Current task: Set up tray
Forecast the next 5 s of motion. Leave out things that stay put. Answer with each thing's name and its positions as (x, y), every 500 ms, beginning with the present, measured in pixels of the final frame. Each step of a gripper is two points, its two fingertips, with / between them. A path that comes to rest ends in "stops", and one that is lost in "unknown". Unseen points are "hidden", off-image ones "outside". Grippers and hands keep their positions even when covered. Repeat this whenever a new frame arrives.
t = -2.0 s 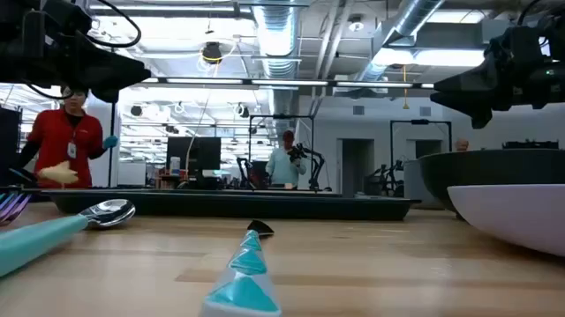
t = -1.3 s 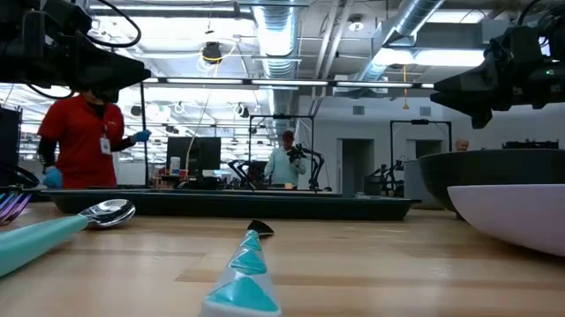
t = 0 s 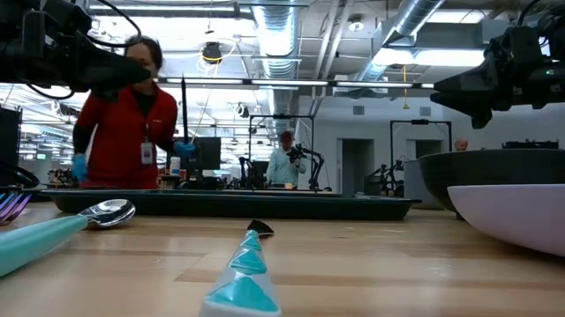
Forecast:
grey cup: (426, 184) (426, 184) (426, 184) (426, 184) (426, 184) (426, 184) (426, 184) (426, 184) (426, 184) (420, 179) (364, 153)
robot's left gripper: (149, 74)/(143, 69) (150, 81)/(148, 65) (152, 68)/(151, 52) (164, 50)/(163, 35) (202, 53)/(204, 40) (194, 84)/(201, 77) (172, 124)/(181, 119) (171, 128)/(178, 125) stops
robot's right gripper: (433, 89)/(430, 98) (433, 89)/(430, 98) (432, 86)/(430, 95) (455, 27)/(449, 43) (392, 21)/(393, 36) (399, 92)/(407, 93) (406, 143)/(412, 141) (403, 157)/(411, 154) (407, 170)/(414, 167) (406, 168)/(406, 168) (343, 125)/(344, 125)

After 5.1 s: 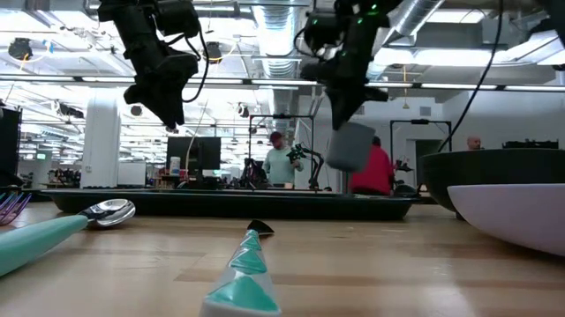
grey cup: (350, 147) (334, 176) (330, 180) stops
robot's left gripper: (175, 127)/(182, 124) (175, 127)/(182, 124) (175, 127)/(182, 124) (175, 127)/(182, 124) (175, 127)/(182, 124) (186, 116)/(188, 109) (215, 47)/(211, 33) (210, 36)/(208, 20) (208, 34)/(207, 18) (208, 34)/(207, 18) (207, 27)/(201, 7)
robot's right gripper: (337, 129)/(337, 129) (318, 161)/(319, 161) (314, 166)/(315, 166) (310, 161)/(320, 161) (334, 82)/(349, 88) (406, 35)/(423, 43) (487, 104)/(500, 106) (477, 139)/(484, 138) (452, 143)/(458, 143) (443, 143)/(450, 143) (426, 46)/(439, 62)

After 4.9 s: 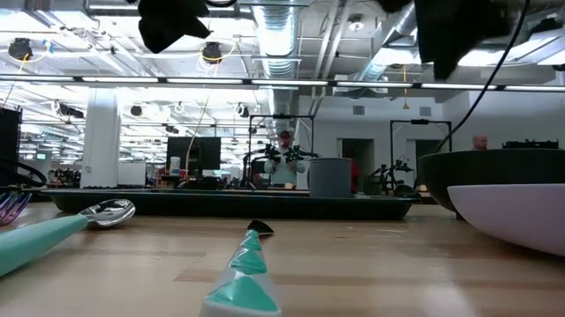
robot's left gripper: (207, 29)/(205, 11) (250, 63)/(255, 43) (264, 54)/(270, 25) outside outside outside outside outside stops
robot's right gripper: (432, 68)/(442, 81) (445, 10)/(470, 28) outside outside outside outside outside outside outside outside outside

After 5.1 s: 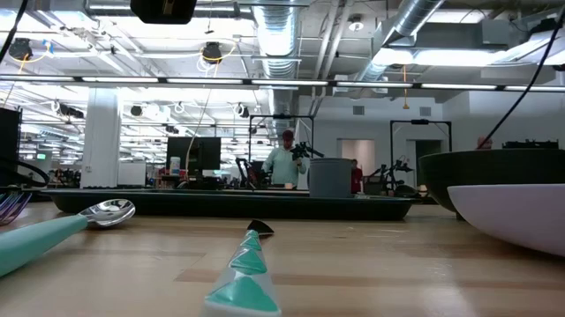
lavender plate: (539, 219) (545, 184) (473, 41) (302, 69) (266, 144) (275, 160) (283, 167) (301, 179) (304, 184) (302, 193) (302, 193)
robot's left gripper: outside outside (188, 3)/outside (155, 20)/(164, 5) (128, 36)/(135, 27) (119, 24)/(119, 14) stops
robot's right gripper: outside outside outside (377, 99)/(377, 99) (345, 152)/(345, 152) (355, 160)/(355, 160) (358, 162)/(358, 162) (373, 165)/(373, 165) (386, 179)/(386, 179) (369, 168)/(370, 168) (355, 93)/(367, 97)

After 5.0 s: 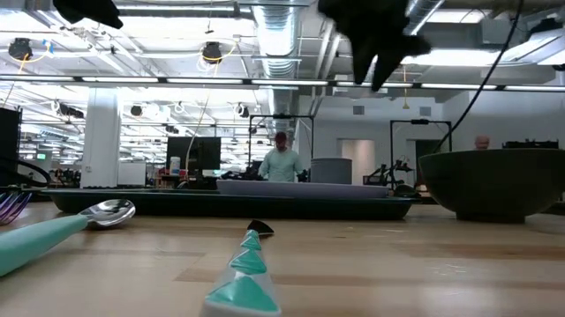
dark green bowl: (494, 184) (494, 184) (494, 184) (494, 184) (494, 184) (494, 184) (491, 171) (437, 129) (350, 108) (317, 139) (305, 158)
robot's right gripper: (359, 88)/(373, 93) (493, 40)/(504, 50) (547, 76)/(541, 86) (498, 101)/(496, 109) (479, 126)/(477, 132) (496, 159)/(492, 161) (498, 159)/(498, 159) (424, 84)/(424, 84) (360, 86)/(360, 86) (319, 112)/(319, 112) (311, 138)/(311, 138)

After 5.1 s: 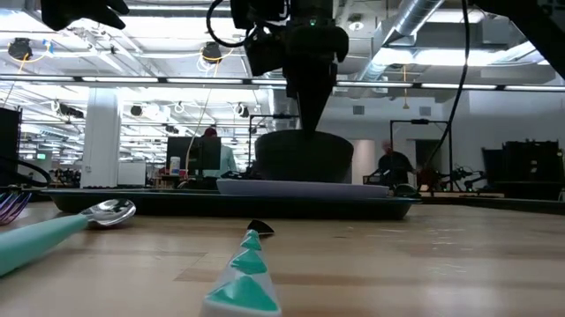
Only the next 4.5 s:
dark green bowl: (304, 161) (304, 167) (304, 173) stops
robot's left gripper: (125, 27)/(128, 15) (125, 27)/(128, 15) (123, 28)/(127, 16) (125, 38)/(131, 26) (118, 48)/(128, 36) (117, 48)/(128, 36) (98, 51)/(109, 38) (97, 51)/(109, 38) (89, 51)/(101, 38) outside
robot's right gripper: (311, 136)/(311, 137) (311, 122)/(310, 124) outside outside outside outside outside (462, 29)/(454, 38) (456, 61)/(451, 68) (456, 67)/(452, 73)

